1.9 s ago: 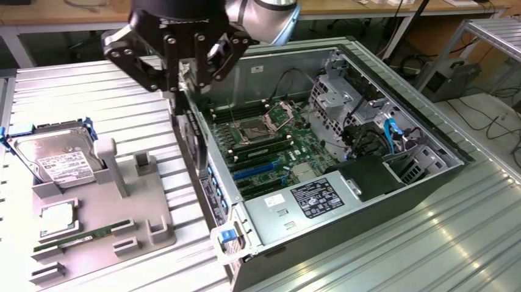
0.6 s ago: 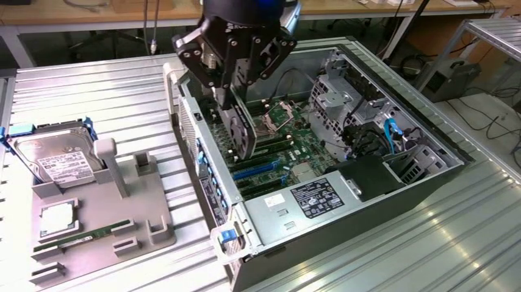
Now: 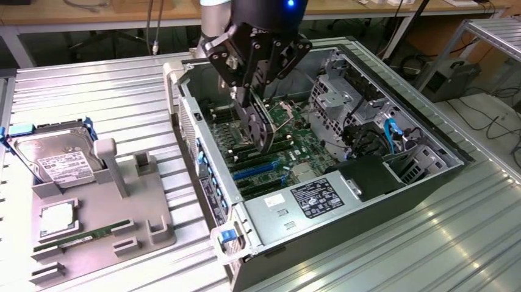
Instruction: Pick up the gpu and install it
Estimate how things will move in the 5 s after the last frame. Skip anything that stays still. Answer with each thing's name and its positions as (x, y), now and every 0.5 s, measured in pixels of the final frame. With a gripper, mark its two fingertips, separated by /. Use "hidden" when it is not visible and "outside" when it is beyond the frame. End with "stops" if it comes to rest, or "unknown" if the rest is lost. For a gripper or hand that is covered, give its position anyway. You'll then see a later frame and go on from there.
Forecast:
graphics card with black fan: (252, 112) (263, 110) (274, 110) (288, 111) (291, 111) (291, 111) (290, 111) (290, 110) stops
gripper: (257, 101)/(246, 104) (268, 100)/(258, 102) (280, 102)/(271, 104) (293, 104)/(284, 105) stops

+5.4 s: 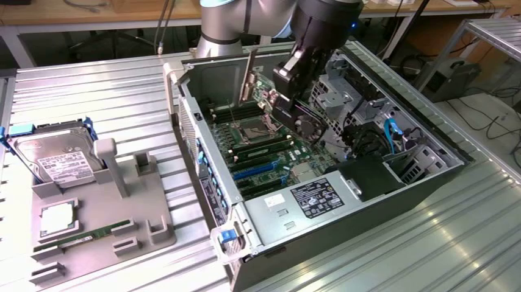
graphics card with black fan: (286, 108) (284, 108) (283, 109) (282, 109) (281, 111) (280, 112) (279, 114) (279, 115) (278, 117) stops
gripper: (292, 104)/(286, 109) (291, 105)/(287, 110) (290, 106)/(287, 112) (289, 107)/(287, 113) (289, 108)/(288, 114) (288, 109)/(288, 116) (287, 110)/(289, 117) stops

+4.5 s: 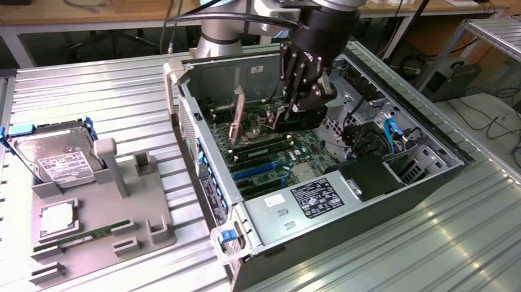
graphics card with black fan: (278, 118) (278, 120) (277, 122) (275, 124) (273, 126) (272, 128) (272, 129) stops
gripper: (286, 112)/(291, 119) (286, 113)/(291, 120) (285, 114)/(290, 121) (282, 116)/(287, 123) (280, 117)/(284, 124) (280, 118)/(284, 124) (279, 120)/(283, 127) stops

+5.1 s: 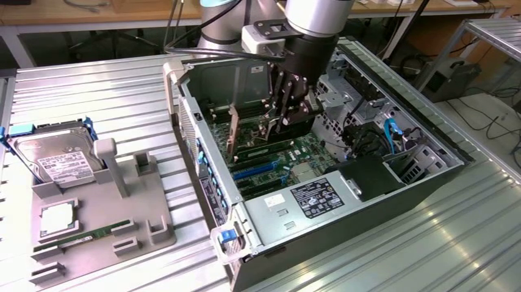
graphics card with black fan: (270, 132) (266, 138) (263, 142) (261, 145) (259, 147) (257, 150) (256, 152) (255, 155) (253, 158) stops
gripper: (277, 124)/(281, 130) (273, 128)/(278, 134) (269, 132)/(273, 139) (268, 137)/(272, 144) (266, 142)/(270, 148) (264, 145)/(268, 151) (263, 146)/(266, 153) (262, 150)/(266, 156) (260, 152)/(264, 158) stops

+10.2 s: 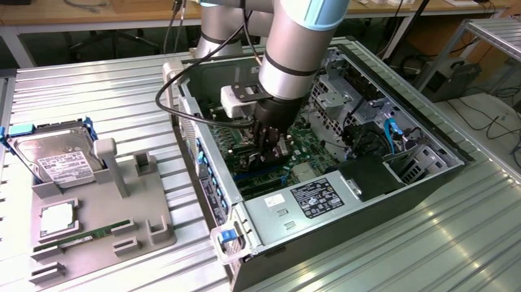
gripper: (256, 157)/(259, 163) (254, 154)/(260, 167) (258, 148)/(258, 148) (254, 150)/(255, 150) (255, 152)/(255, 152) (255, 153)/(255, 153) (255, 153)/(255, 153) (255, 154)/(255, 154) (255, 155)/(255, 155) (255, 152)/(255, 153) (257, 146)/(257, 146)

